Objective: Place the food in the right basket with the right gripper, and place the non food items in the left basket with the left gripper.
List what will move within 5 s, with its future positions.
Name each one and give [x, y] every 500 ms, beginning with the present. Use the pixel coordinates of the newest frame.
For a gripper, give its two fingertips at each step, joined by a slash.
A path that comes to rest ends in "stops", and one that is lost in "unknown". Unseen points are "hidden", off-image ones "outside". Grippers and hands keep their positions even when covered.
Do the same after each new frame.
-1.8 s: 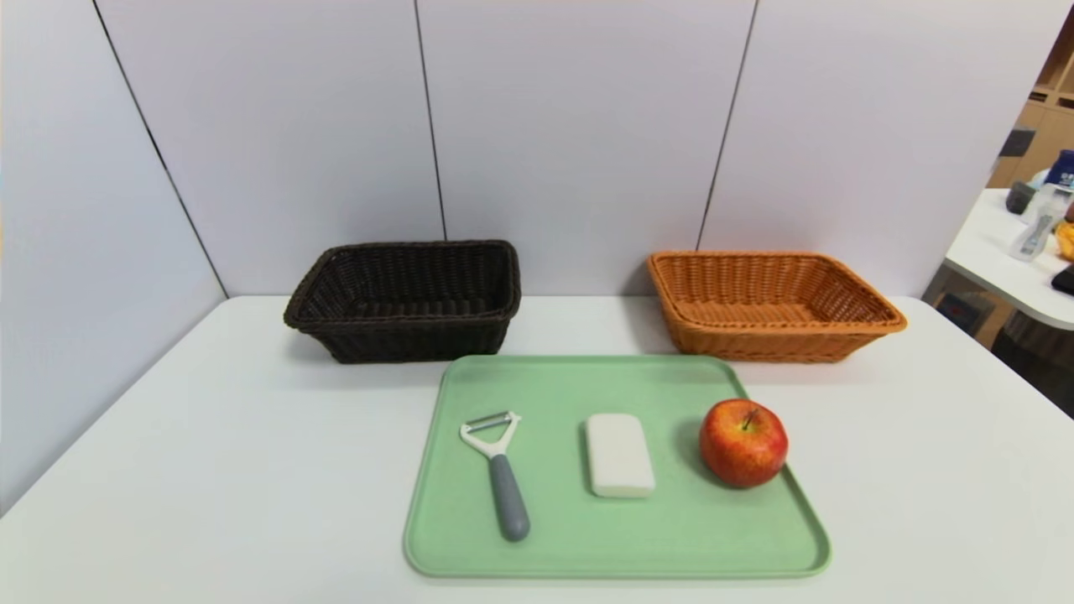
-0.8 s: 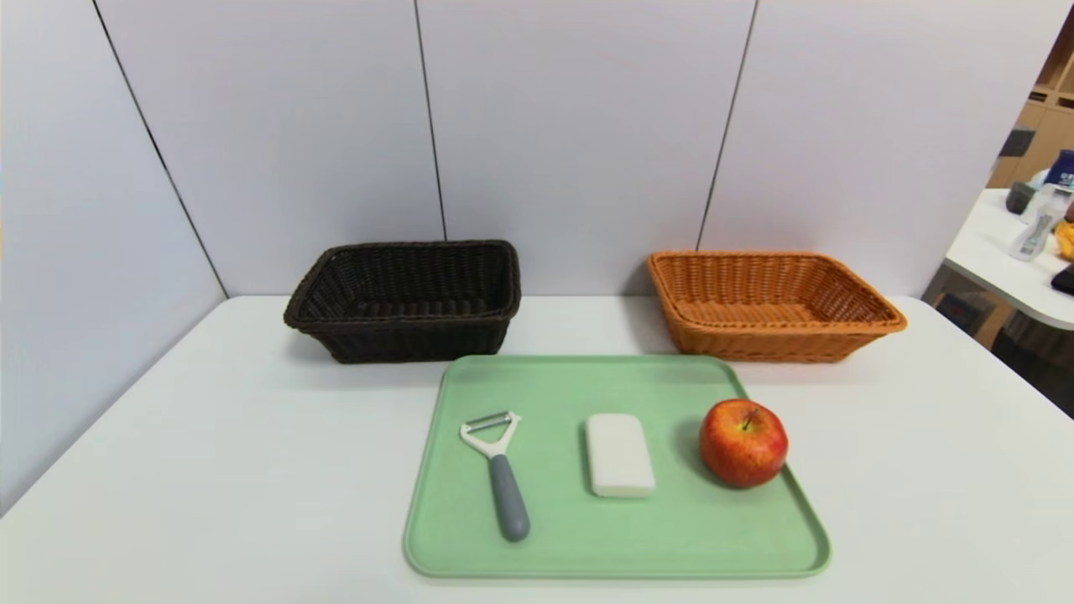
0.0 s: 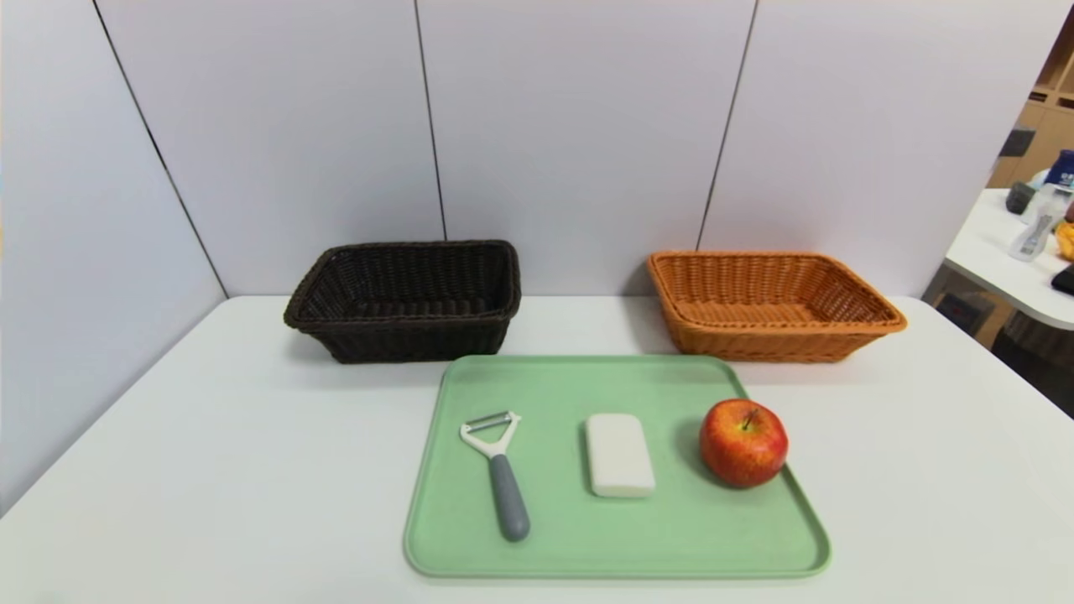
robot's left gripper: outside outside/[108, 555] [76, 456]/[181, 473] [189, 429]/[268, 452] [347, 403]/[413, 437] [406, 404]/[494, 422] [429, 432]/[523, 428] [449, 469]/[543, 456] [448, 482]/[541, 468] [444, 486]/[537, 477] [450, 481]/[543, 477]
robot's right gripper: outside outside [1065, 555]/outside [963, 508]/[1047, 482] [885, 454]/[965, 436] [861, 455]/[942, 436] [857, 463]/[939, 440] [857, 464]/[942, 444] [858, 469]/[942, 449] [860, 478]/[945, 457] [862, 479]/[946, 458]

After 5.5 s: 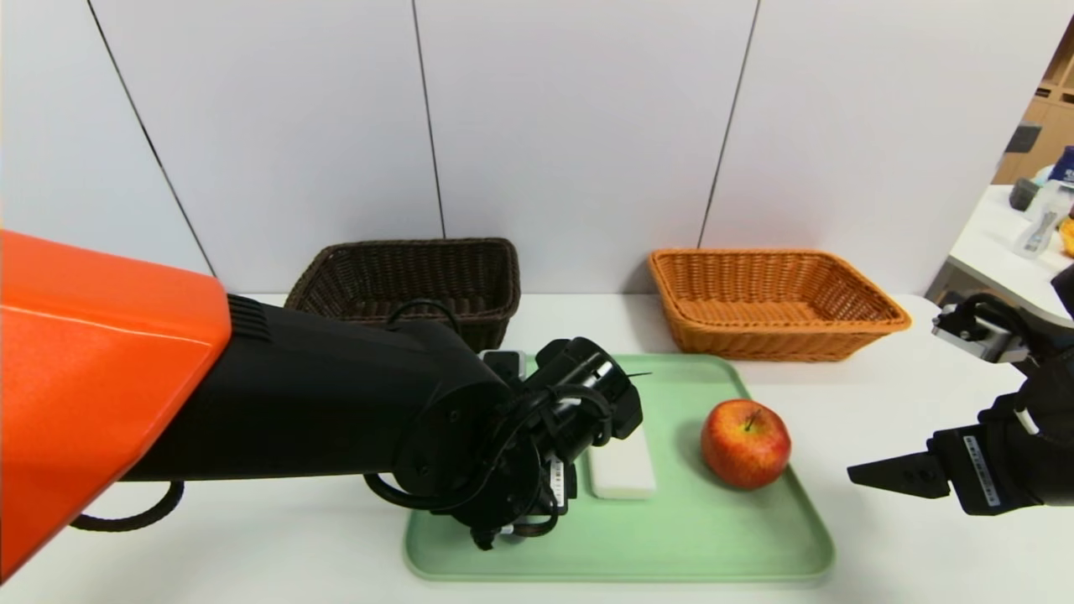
peeler with grey handle: hidden hidden hidden [492, 476] [478, 448] [435, 350] [393, 257] [388, 254] [397, 263] [398, 260] [401, 273]
robot's left gripper: [458, 476]/[551, 476] [457, 482]/[549, 481] [470, 481]/[536, 481] [497, 479]/[510, 478] [481, 462]/[495, 462] [422, 355]/[436, 355] [378, 257]/[390, 257] [379, 258]/[390, 258] [391, 268]/[401, 268] [389, 264]/[399, 264] [390, 273]/[408, 272]
robot's right gripper: [867, 484]/[953, 465] [859, 475]/[944, 457] [859, 477]/[944, 458] [859, 476]/[944, 458] [861, 457]/[944, 440] [862, 433]/[943, 416] [860, 432]/[941, 415] [861, 442]/[943, 426] [861, 453]/[943, 436] stops

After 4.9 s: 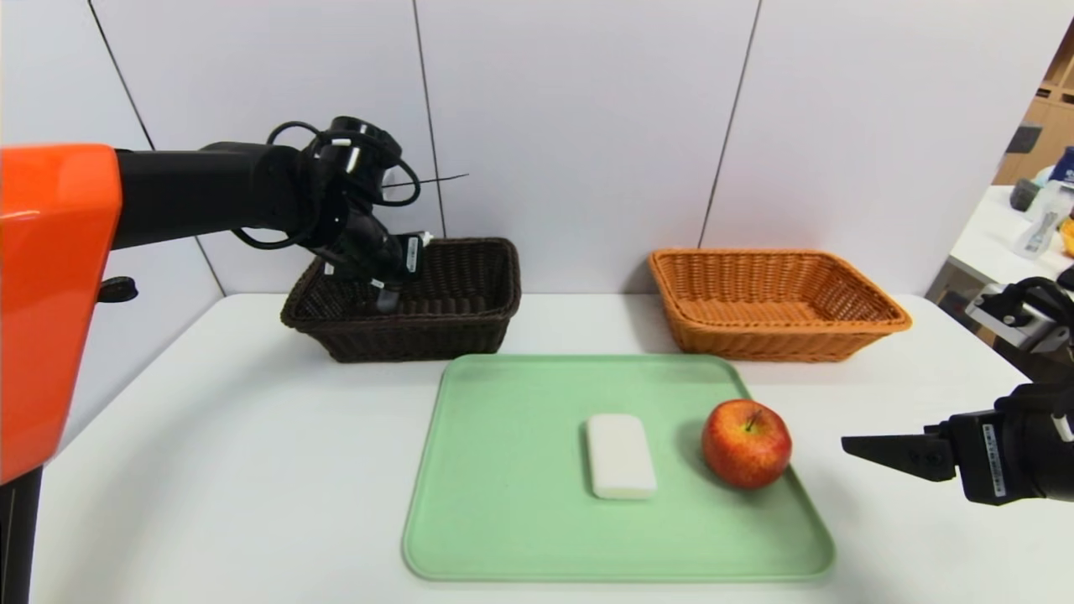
peeler with grey handle: [399, 267] [405, 291] [408, 305] [408, 305] hidden [408, 305] [408, 305] [408, 305] [408, 305] hidden hidden
white soap bar: [619, 455] [619, 455] [619, 455] [619, 455] [619, 455] hidden hidden hidden hidden hidden [531, 354]
robot's left gripper: [392, 272]/[402, 271] [377, 271]/[422, 270] [389, 243]/[455, 243] [490, 312]/[582, 329] [546, 393]/[648, 404] [561, 422]/[655, 428] [567, 434]/[656, 441] [566, 440]/[654, 448] [575, 444]/[641, 451] [581, 438]/[631, 443] [504, 348]/[555, 349]
robot's right gripper: [859, 455]/[941, 440] [859, 458]/[941, 443] [863, 454]/[946, 440] [870, 452]/[954, 439] [881, 462]/[966, 450] [885, 463]/[971, 452] [886, 463]/[972, 453] [886, 466]/[972, 456] stops

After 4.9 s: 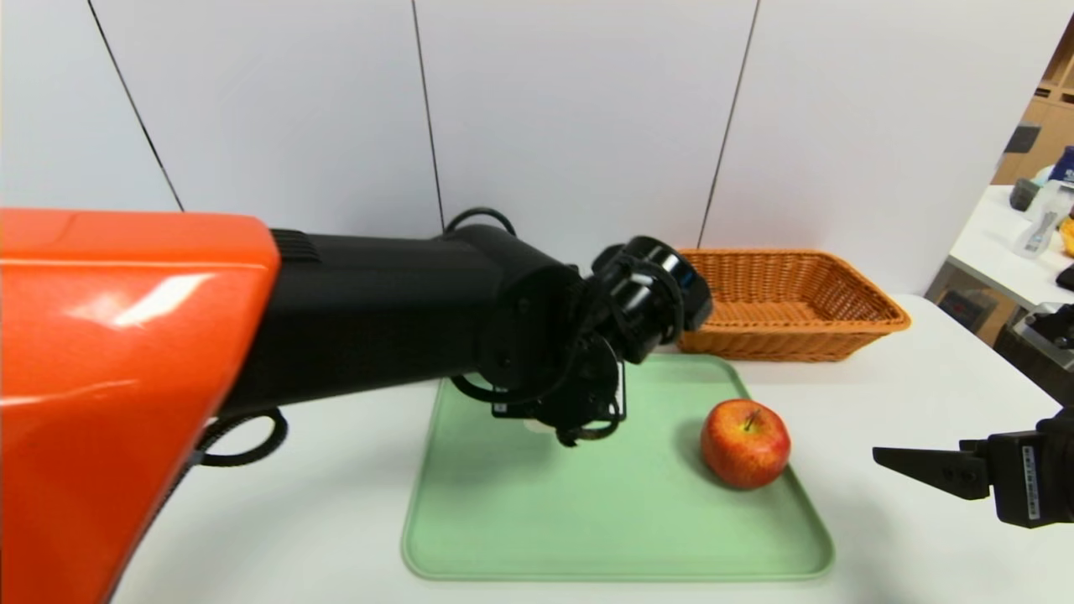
white soap bar: [561, 389] [450, 259] [408, 222] [404, 234] [400, 255] [400, 270] [397, 281] [383, 305] [373, 309] stops
robot's left gripper: [530, 382]/[581, 384] [424, 252]/[474, 257] [381, 213]/[422, 227] [386, 219]/[415, 244] [383, 251]/[409, 272] [384, 261]/[411, 281] [385, 262]/[412, 281] [377, 258]/[417, 285] [369, 235]/[425, 258] [374, 304]/[457, 324] [332, 377]/[428, 407]
robot's right gripper: [892, 465]/[980, 455] [894, 466]/[981, 456] [895, 465]/[982, 455] [897, 471]/[984, 461] [902, 482]/[991, 474] [904, 484]/[993, 475] [906, 484]/[996, 475] [910, 484]/[999, 476] [910, 469]/[999, 461] [888, 411]/[973, 399] [795, 383]/[869, 363]

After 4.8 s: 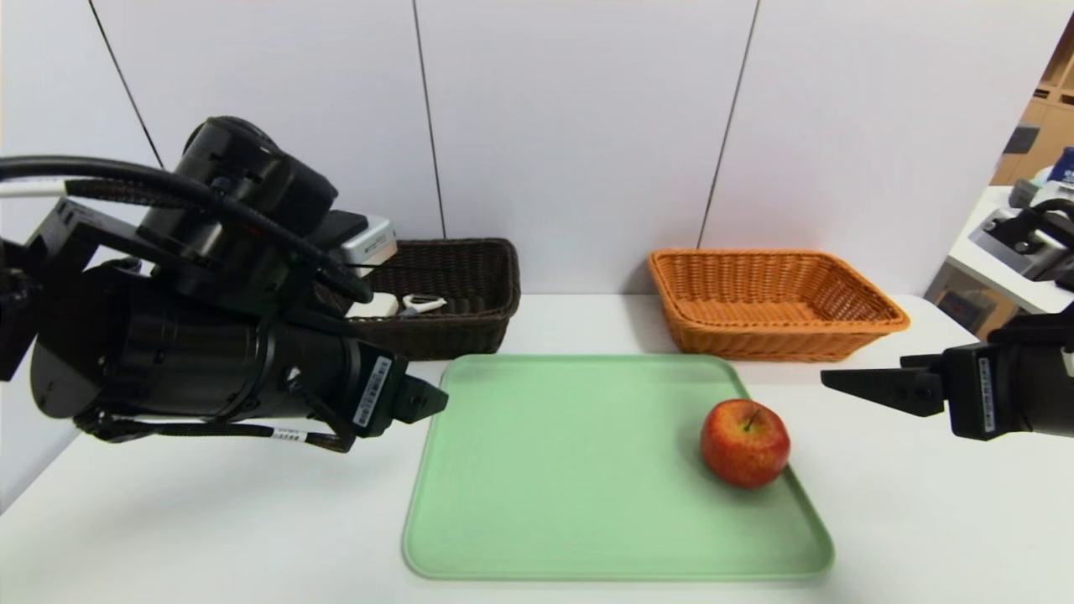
red apple: [743, 443] [743, 443] [743, 443] [743, 443] [743, 443] [743, 443] [738, 441] [742, 346] [753, 292] [767, 263] [760, 275]
robot's left gripper: [347, 360]/[439, 391] [322, 388]/[420, 418] [321, 388]/[419, 419] [319, 388]/[418, 419] [318, 388]/[417, 419] [316, 392]/[415, 423] [314, 391]/[414, 422] [310, 388]/[411, 419] [309, 388]/[410, 419] stops
robot's right gripper: [836, 386]/[914, 368] [750, 401]/[820, 375] [719, 432]/[790, 402] [717, 445]/[787, 412] [712, 464]/[780, 430] [708, 476]/[774, 439] [716, 466]/[764, 440] [708, 359]/[760, 341] [739, 276]/[796, 269] [741, 270]/[794, 269] [732, 282]/[780, 283]

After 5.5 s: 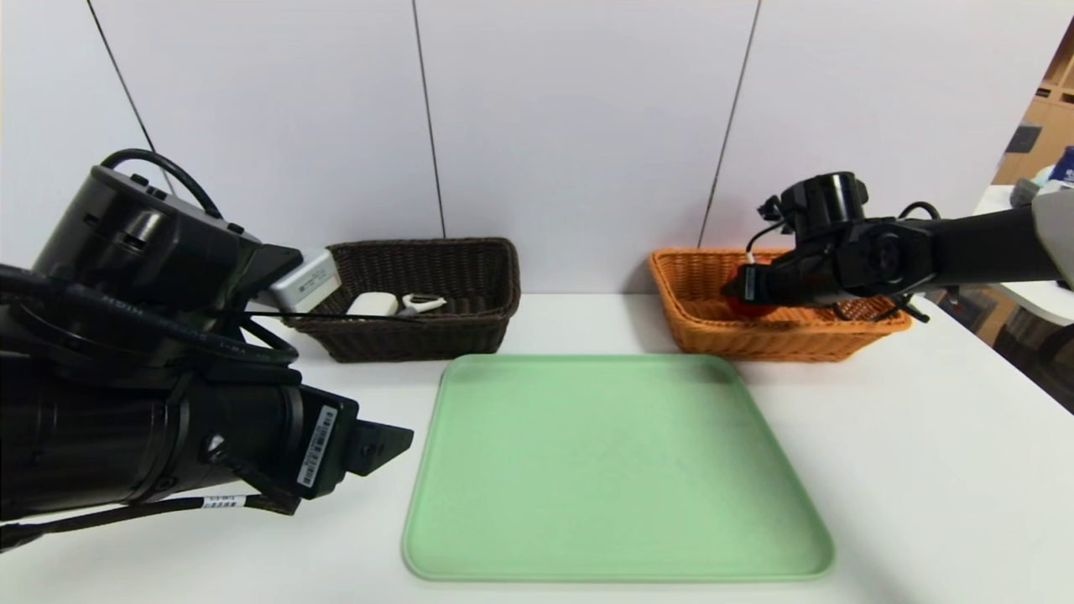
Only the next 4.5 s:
robot's left gripper: [303, 398]/[405, 429] [300, 403]/[401, 433] [291, 398]/[394, 428] [200, 335]/[314, 341] [63, 340]/[200, 334] outside/[89, 454] outside/[17, 537] outside/[10, 596] outside outside
robot's right gripper: [732, 292]/[779, 294] [731, 289]/[788, 291] [734, 277]/[800, 280] [770, 249]/[852, 255] [894, 284]/[1001, 286] outside outside stops

